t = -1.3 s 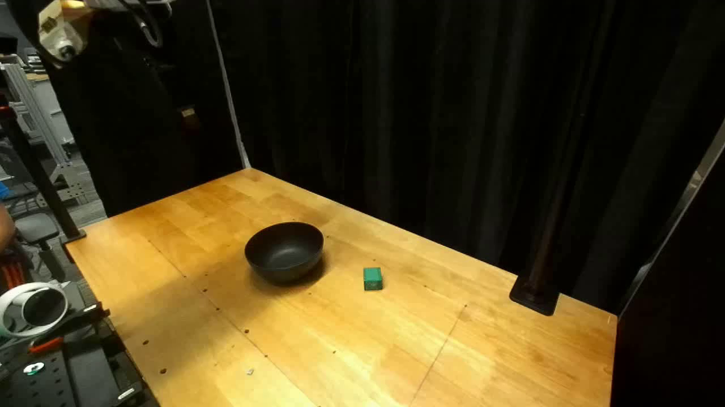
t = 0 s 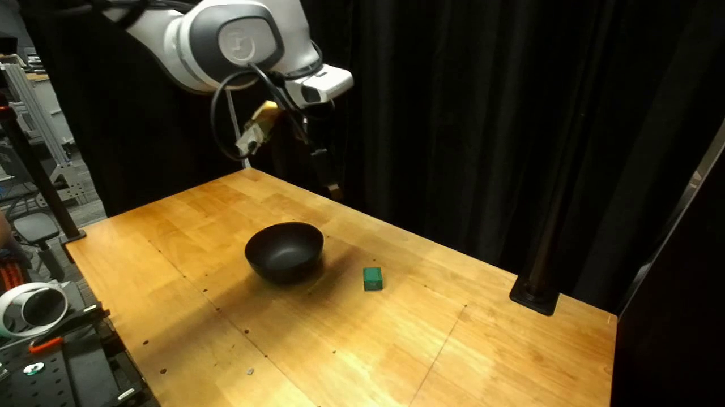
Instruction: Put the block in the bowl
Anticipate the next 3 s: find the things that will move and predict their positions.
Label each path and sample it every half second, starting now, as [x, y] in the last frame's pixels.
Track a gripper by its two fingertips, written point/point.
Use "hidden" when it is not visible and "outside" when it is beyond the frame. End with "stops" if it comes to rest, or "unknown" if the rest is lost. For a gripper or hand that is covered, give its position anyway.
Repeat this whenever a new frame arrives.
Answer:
green block: [373, 278] [373, 278] [373, 278] [373, 278] [373, 278] [373, 272] [343, 218]
gripper: [343, 200]/[340, 178] [381, 255]/[380, 233] [378, 280]/[380, 258] [374, 295]/[378, 270] [371, 297]/[373, 279] [375, 290]/[377, 277] [343, 232]/[346, 220]

